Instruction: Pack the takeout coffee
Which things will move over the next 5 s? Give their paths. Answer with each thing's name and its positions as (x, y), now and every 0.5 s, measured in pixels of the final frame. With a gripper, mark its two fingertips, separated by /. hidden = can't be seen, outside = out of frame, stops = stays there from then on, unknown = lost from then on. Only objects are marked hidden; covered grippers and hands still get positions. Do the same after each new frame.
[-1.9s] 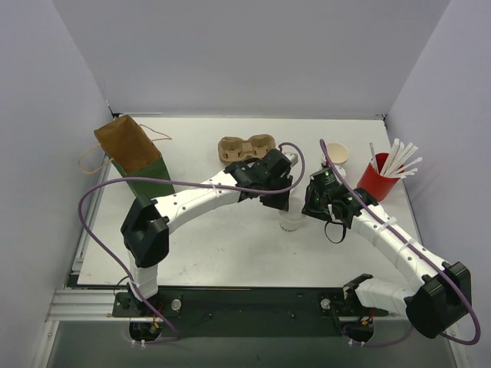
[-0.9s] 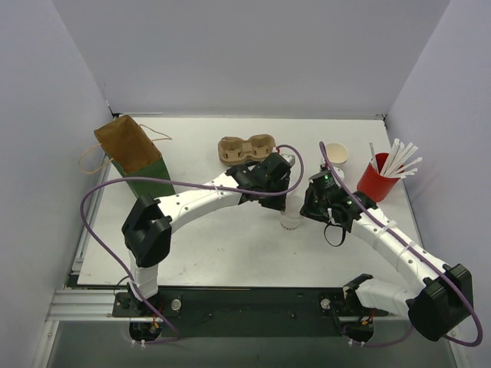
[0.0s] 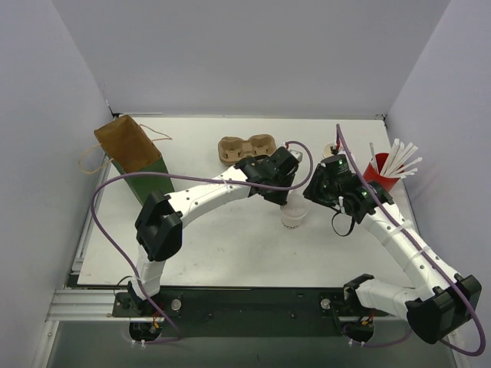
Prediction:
robot's left gripper: (280, 202)/(284, 203) (280, 202)/(283, 203) (280, 201)/(283, 202) (279, 198)/(283, 199) (279, 193)/(287, 196) (270, 199)/(277, 201) (275, 204)/(281, 205) stops
robot's right gripper: (305, 193)/(311, 195) (306, 195)/(311, 196) (302, 199)/(306, 201) (296, 211)/(302, 213) (295, 216)/(301, 218) (301, 199)/(308, 200) (301, 199)/(308, 200) (300, 198)/(307, 199) (300, 199)/(307, 200) (299, 203)/(303, 204) (300, 203)/(305, 204)

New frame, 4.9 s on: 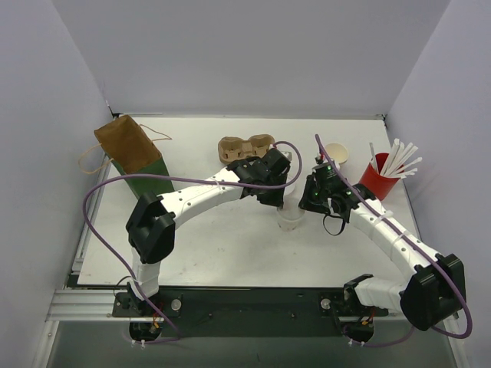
robot's left gripper: (278, 205)/(282, 206) (278, 204)/(282, 205) (277, 205)/(282, 206) (277, 204)/(282, 205) (276, 205)/(281, 206) (279, 196)/(286, 197) (250, 180)/(258, 180) (246, 183)/(254, 184) stops
robot's right gripper: (300, 205)/(304, 206) (300, 200)/(305, 201) (296, 211)/(301, 212) (297, 210)/(301, 211) (296, 205)/(300, 207) (298, 199)/(305, 201) (283, 195)/(306, 198) (277, 199)/(302, 199) stops

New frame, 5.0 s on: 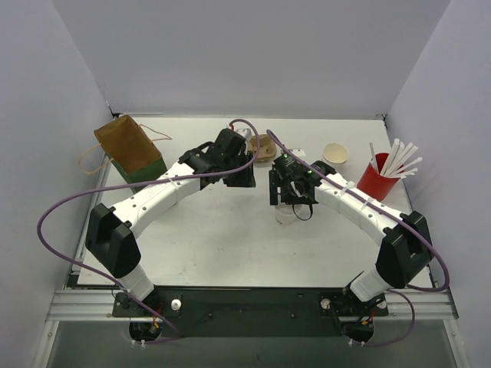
white lidded coffee cup: (286, 210) (290, 211) (317, 216) (342, 228) (349, 232) stops
robot's left gripper: (246, 184)/(255, 184) (245, 184)/(253, 184) (246, 185)/(254, 185) (247, 185)/(255, 186) (246, 186)/(254, 186) (246, 178)/(255, 179) (241, 140)/(248, 140) (215, 140)/(220, 139) (214, 148)/(219, 147) (216, 148)/(221, 148) (219, 151)/(221, 151)
robot's right gripper: (276, 202)/(300, 201) (277, 202)/(299, 201) (305, 203)/(328, 206) (345, 219)/(367, 230) (344, 218)/(371, 233) (346, 211)/(375, 227) (314, 192)/(345, 201) (282, 151)/(297, 154) (274, 144)/(286, 146) (274, 139)/(287, 141) (273, 144)/(285, 146)

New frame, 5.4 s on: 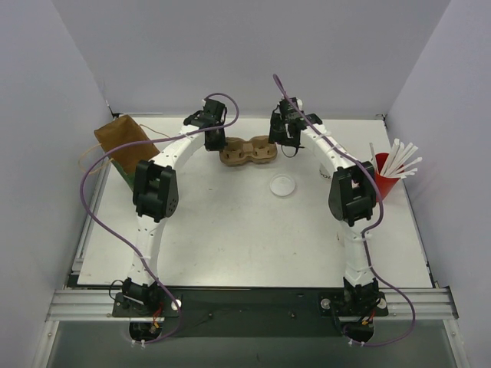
brown cardboard cup carrier: (249, 150) (249, 151) (249, 151) (249, 151) (249, 149) (250, 149) (253, 160) (261, 210) (268, 236) stops
robot's left gripper: (221, 150)/(221, 150) (222, 150)/(222, 150) (222, 150)/(222, 150) (222, 150)/(222, 150) (222, 149)/(222, 149) (223, 143)/(223, 143) (225, 154)/(225, 154) (228, 213)/(228, 213) (233, 221)/(241, 220) (220, 198)/(232, 195) (209, 184)/(221, 182)
robot's right gripper: (272, 143)/(284, 144) (273, 147)/(280, 148) (275, 146)/(277, 146) (275, 147)/(276, 147) (275, 146)/(277, 146) (277, 137)/(278, 137) (283, 151)/(285, 152) (288, 206)/(299, 207) (274, 215)/(291, 218) (267, 227)/(284, 231) (261, 235)/(278, 238)

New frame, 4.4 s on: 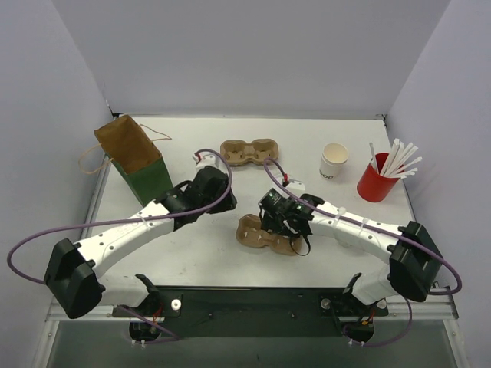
brown cardboard cup carrier: (269, 235) (269, 235) (268, 233) (269, 225) (270, 215) (263, 204) (249, 193) (236, 182) (235, 185) (236, 189) (238, 198)
green paper bag: (139, 166) (139, 166) (139, 166) (139, 166) (138, 166) (152, 171) (180, 181) (209, 191) (219, 193) (227, 195) (235, 201)
robot's left gripper: (223, 203)/(235, 201) (212, 188)/(224, 185) (169, 155)/(179, 150) (94, 156)/(104, 146) (101, 154)/(111, 148) (118, 137)/(118, 137) (194, 153)/(194, 153) (207, 159)/(207, 159) (216, 164)/(216, 164) (221, 165)/(221, 165) (231, 168)/(231, 168)
robot's right gripper: (267, 226)/(285, 230) (262, 235)/(279, 238) (264, 235)/(274, 236) (263, 223)/(274, 223) (266, 216)/(277, 216) (266, 202)/(276, 201) (266, 179)/(276, 173) (238, 176)/(244, 168) (222, 186)/(226, 179) (224, 193)/(230, 188) (236, 196)/(244, 189)

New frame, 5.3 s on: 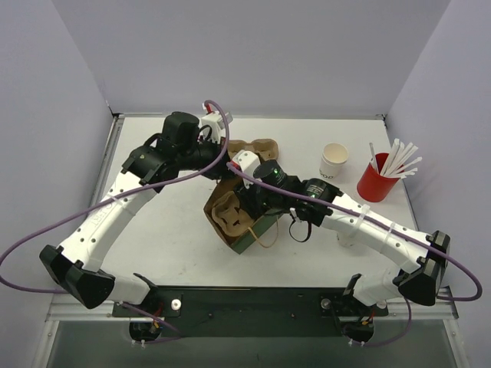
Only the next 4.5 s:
brown cardboard cup carrier: (241, 209) (240, 210) (239, 214) (239, 214) (239, 214) (239, 215) (239, 215) (240, 217) (241, 219) (243, 221)
robot's left gripper: (237, 172)/(237, 172) (232, 171)/(232, 171) (222, 173)/(222, 173) (225, 173)/(225, 173) (227, 173)/(227, 173) stops
robot's right gripper: (242, 204)/(250, 196) (244, 207)/(252, 199) (243, 214)/(250, 207) (244, 215)/(251, 208) (245, 216)/(252, 209) (245, 216)/(252, 209) (245, 216)/(253, 208) (243, 219)/(260, 202) (243, 220)/(262, 201) (245, 221)/(265, 201)

